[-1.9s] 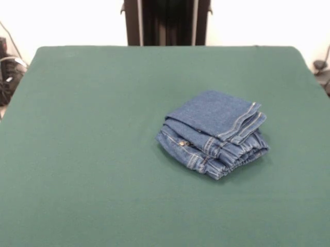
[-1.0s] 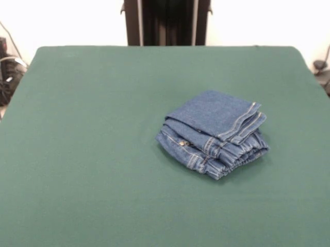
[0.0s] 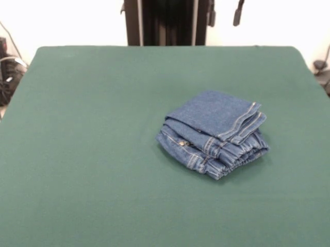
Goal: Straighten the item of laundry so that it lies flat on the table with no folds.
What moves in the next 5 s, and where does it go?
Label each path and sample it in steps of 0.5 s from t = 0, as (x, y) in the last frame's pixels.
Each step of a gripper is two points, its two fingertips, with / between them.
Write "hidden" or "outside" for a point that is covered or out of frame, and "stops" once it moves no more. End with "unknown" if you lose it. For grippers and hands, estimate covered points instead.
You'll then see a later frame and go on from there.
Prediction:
gripper: (235, 27)/(217, 27) (229, 38)/(211, 39) (225, 50)/(207, 50) (223, 60)/(205, 60) (223, 68)/(204, 68) (223, 77)/(203, 77) (221, 81)/(202, 82) (218, 82)/(199, 83) (219, 82)/(201, 83) (234, 83)/(216, 85) (240, 88)/(222, 90)

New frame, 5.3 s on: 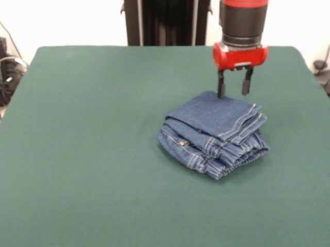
gripper: (247, 96)/(229, 98) (252, 103)/(234, 106) (251, 104)/(234, 106) (241, 101)/(222, 103) (232, 108)/(212, 108) (223, 115)/(203, 116) (222, 123)/(202, 124) (218, 125)/(206, 126) (212, 125)/(212, 125) (211, 124)/(211, 124) (200, 119)/(200, 119)

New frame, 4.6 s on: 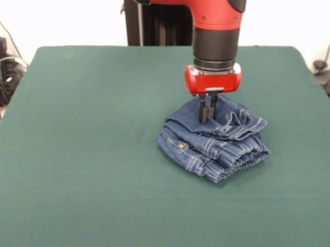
blue denim jeans: (213, 137) (212, 136) (210, 135) (207, 133) (197, 130) (185, 126) (182, 123) (184, 117) (191, 105) (165, 98) (163, 95)
gripper: (210, 123)/(210, 123) (197, 118)/(197, 118) (183, 117)/(183, 117) (169, 114)/(169, 114) (140, 101)/(140, 101) (128, 90)/(128, 90) (127, 85)/(127, 85) (141, 68)/(141, 68) (155, 32)/(155, 32) outside outside

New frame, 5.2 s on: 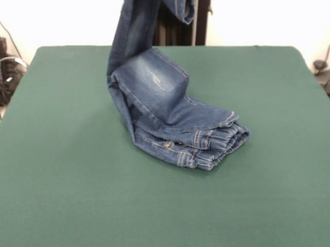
blue denim jeans: (164, 94) (164, 94) (160, 93) (159, 103) (160, 111) (160, 115) (157, 114) (153, 112) (149, 109) stops
gripper: outside outside outside (110, 15)/(110, 15) (127, 52)/(127, 52) (130, 69)/(130, 69) (116, 66)/(116, 66) (93, 49)/(93, 49) (85, 40)/(85, 40) (86, 44)/(86, 44) (82, 40)/(82, 40)

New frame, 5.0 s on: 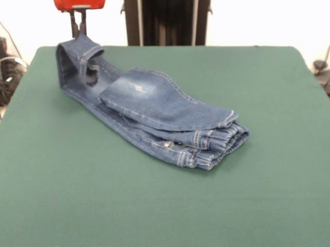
gripper: (83, 41)/(83, 41) (70, 29)/(70, 29) (74, 30)/(74, 30) (86, 31)/(73, 31) (93, 33)/(75, 34) (97, 32)/(78, 33) (103, 32)/(84, 33) (105, 40)/(86, 42) (123, 56)/(105, 59) (143, 70)/(127, 75) (144, 74)/(128, 79)

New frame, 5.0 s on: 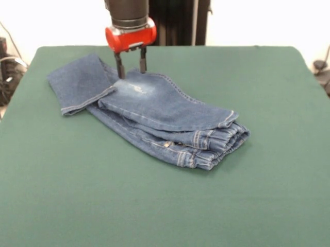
gripper: (144, 74)/(128, 79) (139, 72)/(121, 76) (132, 75)/(114, 79) (127, 80)/(108, 83) (124, 84)/(106, 87) (124, 87)/(107, 89) (128, 92)/(111, 96) (127, 97)/(111, 100) (121, 96)/(105, 99) (105, 93)/(88, 96) (94, 93)/(94, 93)

